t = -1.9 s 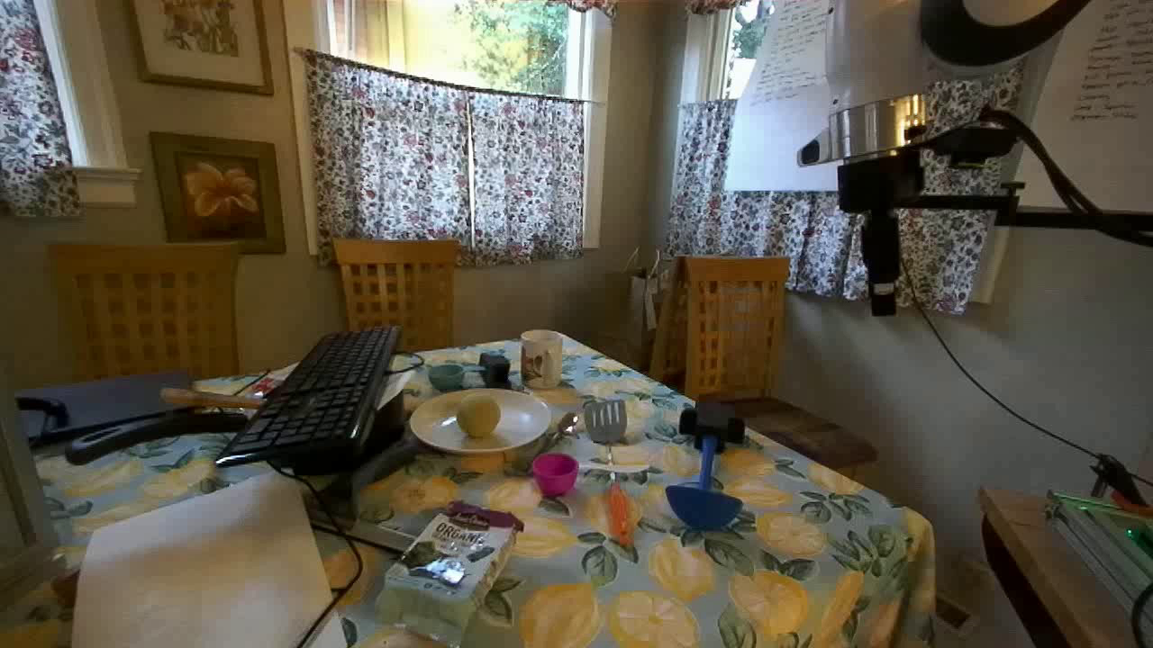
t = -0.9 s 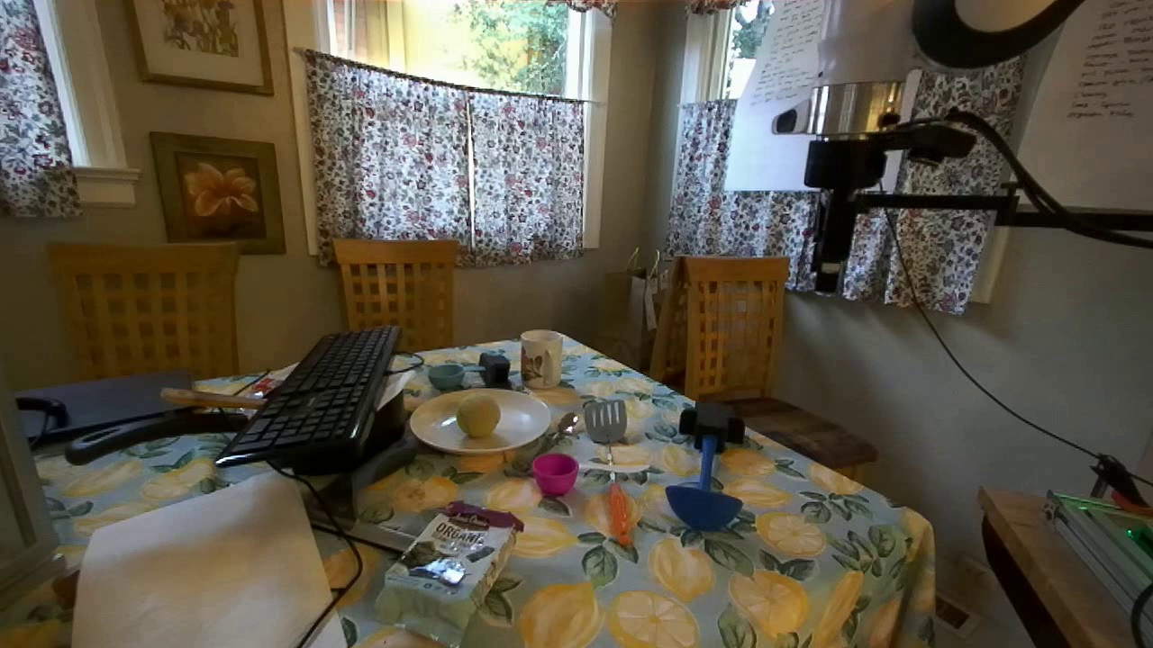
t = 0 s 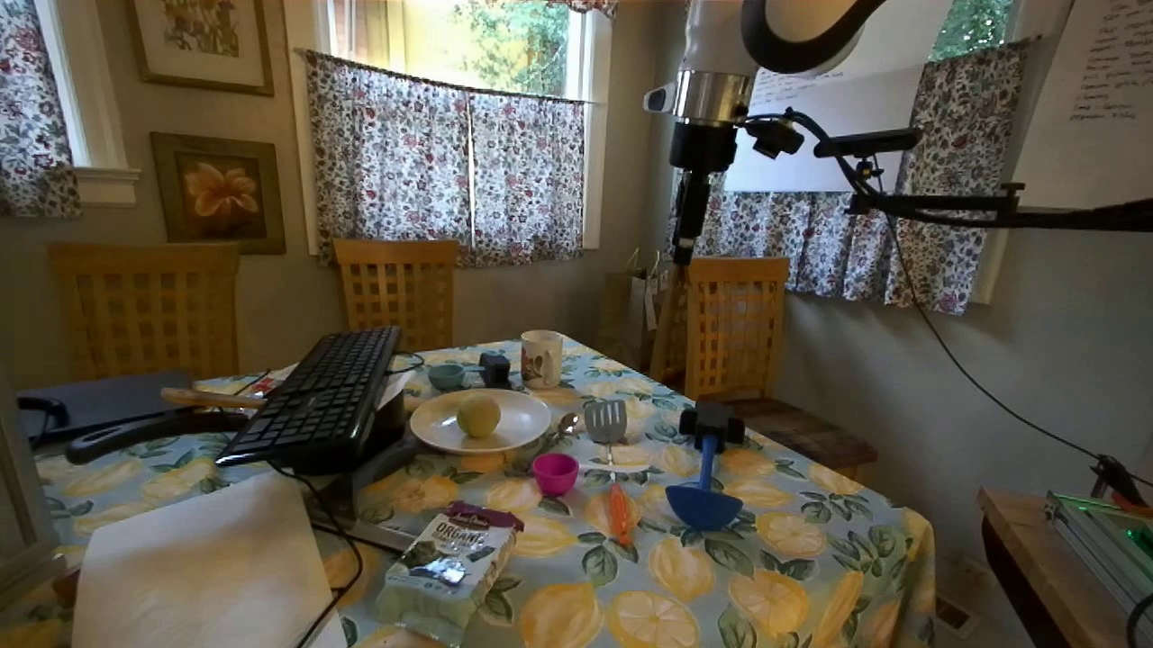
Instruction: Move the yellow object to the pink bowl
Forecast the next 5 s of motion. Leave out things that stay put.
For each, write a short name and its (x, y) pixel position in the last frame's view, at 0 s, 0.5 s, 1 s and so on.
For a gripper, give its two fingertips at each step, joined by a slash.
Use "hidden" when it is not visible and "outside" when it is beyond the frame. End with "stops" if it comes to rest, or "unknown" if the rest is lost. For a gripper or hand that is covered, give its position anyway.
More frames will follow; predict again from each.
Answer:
gripper: (679, 244)/(680, 263) (671, 243)/(670, 261) (593, 240)/(583, 257) (537, 288)/(530, 304) (535, 324)/(529, 339) (527, 338)/(519, 357) (517, 365)/(507, 389) (515, 368)/(503, 392) (503, 376)/(486, 399) (491, 387)/(472, 412) (484, 393)/(466, 418)

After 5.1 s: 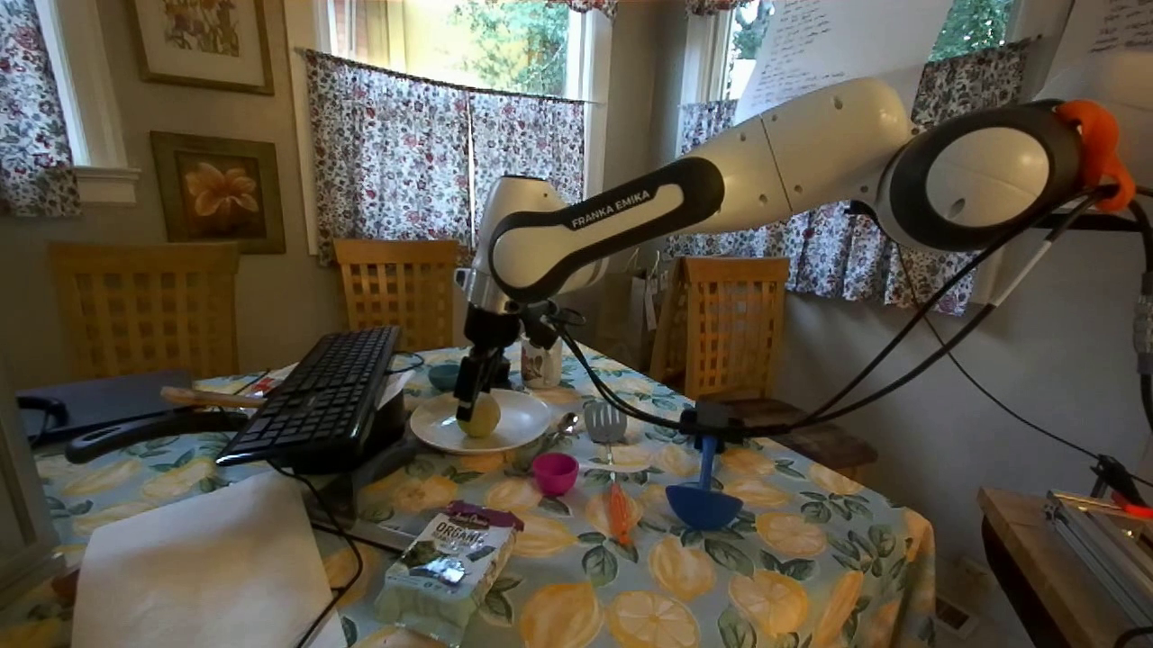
yellow lemon: (477, 416) (477, 416) (477, 416) (474, 417) (469, 417) (432, 442) (422, 474) (428, 487) (438, 479) (509, 482) (547, 449)
gripper: (484, 393)/(466, 418) (486, 398)/(466, 421) (492, 400)/(471, 422) (490, 408)/(475, 426) (484, 412)/(470, 429) (442, 429)/(421, 450) (437, 473)/(400, 495) (446, 480)/(406, 503) (452, 465)/(415, 498) (519, 464)/(478, 501) (574, 439)/(530, 463)

